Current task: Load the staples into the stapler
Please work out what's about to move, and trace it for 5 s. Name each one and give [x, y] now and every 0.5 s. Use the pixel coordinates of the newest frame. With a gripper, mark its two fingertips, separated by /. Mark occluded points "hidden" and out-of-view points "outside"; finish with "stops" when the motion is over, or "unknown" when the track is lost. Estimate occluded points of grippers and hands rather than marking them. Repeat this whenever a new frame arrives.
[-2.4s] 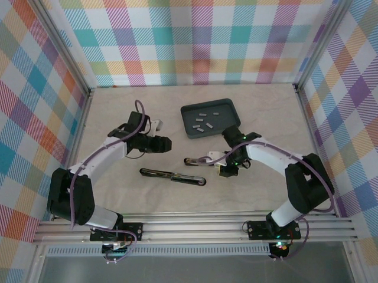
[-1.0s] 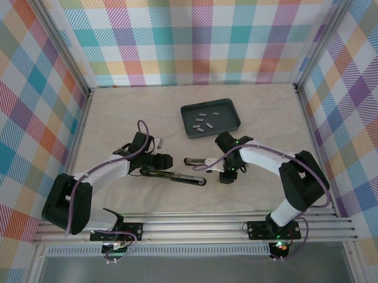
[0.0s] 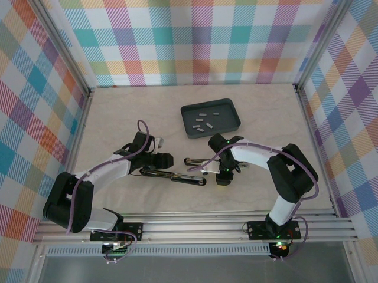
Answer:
robot's left gripper: [163, 164]/[172, 163] [162, 163]/[172, 162] [162, 163]/[172, 162] [168, 158]/[177, 158] [176, 156]/[184, 156] stops
robot's right gripper: [221, 183]/[221, 178] [221, 182]/[221, 178] [220, 180]/[221, 177] [228, 166]/[228, 163] [238, 159]/[238, 156] [241, 160]/[241, 158] stops

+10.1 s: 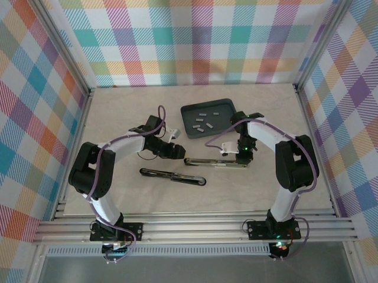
robot's left gripper: [178, 157]/[185, 157] [178, 157]/[185, 157] [174, 151]/[182, 153] [179, 144]/[183, 154] [185, 151]/[185, 162] [187, 155]/[186, 164] [187, 156]/[186, 166] [187, 157]/[186, 167] [188, 159]/[187, 164] [187, 159]/[187, 164] [184, 157]/[184, 162]
robot's right gripper: [242, 163]/[242, 160] [239, 162]/[239, 159] [230, 145]/[233, 140] [243, 137]/[248, 138] [247, 141]/[251, 145] [246, 150]/[250, 154] [246, 154]/[250, 158] [245, 156]/[248, 160] [244, 159]/[248, 163] [245, 161]/[247, 164] [242, 162]/[244, 164]

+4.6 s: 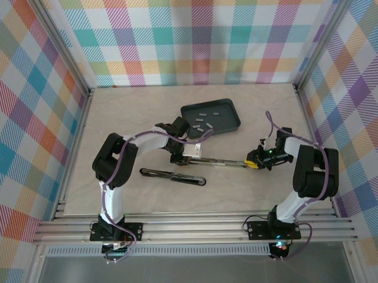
robot's left gripper: [187, 159]/[187, 164] [183, 157]/[183, 162] [183, 154]/[182, 159] [186, 151]/[185, 156] [192, 151]/[191, 156] [205, 148]/[204, 154] [218, 150]/[217, 155] [225, 154]/[225, 159] stops
robot's right gripper: [245, 162]/[246, 163] [241, 163]/[243, 164] [237, 163]/[239, 164] [233, 163]/[234, 164] [231, 161]/[233, 162] [228, 159]/[229, 160] [227, 158]/[228, 159] [225, 158]/[227, 159] [226, 158]/[228, 159] [235, 155]/[237, 157] [235, 157]/[238, 159]

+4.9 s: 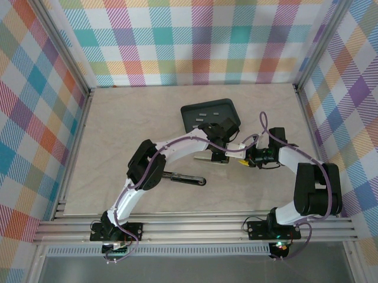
robot's left gripper: [227, 157]/[226, 161] [228, 154]/[227, 163] [226, 145]/[229, 159] [198, 143]/[206, 154] [193, 149]/[202, 158] [193, 148]/[202, 157] [192, 148]/[201, 157] [190, 146]/[199, 155] [171, 142]/[183, 149] [144, 149]/[156, 148] [134, 155]/[144, 148]
robot's right gripper: [235, 157]/[237, 159] [236, 157]/[239, 161] [235, 153]/[240, 157] [226, 155]/[231, 159] [224, 157]/[229, 161] [224, 155]/[228, 158] [224, 157]/[227, 160] [225, 154]/[230, 157] [218, 150]/[225, 151] [185, 154]/[191, 149] [160, 167]/[165, 160]

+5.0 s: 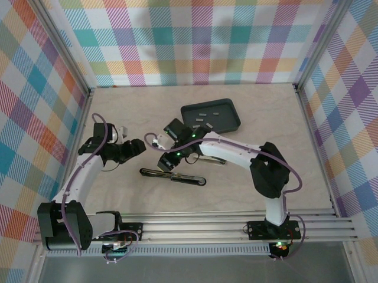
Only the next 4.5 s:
black stapler: [173, 177] [173, 177] [173, 177] [172, 176] [172, 175] [172, 175] [173, 175] [177, 174] [181, 174] [182, 174]
robot's left gripper: [134, 155]/[144, 148] [128, 158]/[137, 150] [128, 158]/[136, 149] [126, 158]/[135, 149] [119, 160]/[127, 149] [119, 161]/[126, 150] [119, 161]/[126, 150] [123, 148]/[132, 142] [134, 147]/[143, 154] [146, 159]/[148, 175]
robot's right gripper: [160, 167]/[165, 160] [153, 179]/[157, 171] [150, 179]/[153, 170] [148, 176]/[152, 168] [153, 175]/[156, 166] [151, 174]/[155, 166] [152, 171]/[154, 167] [159, 170]/[160, 167] [160, 171]/[161, 167] [163, 173]/[163, 169]

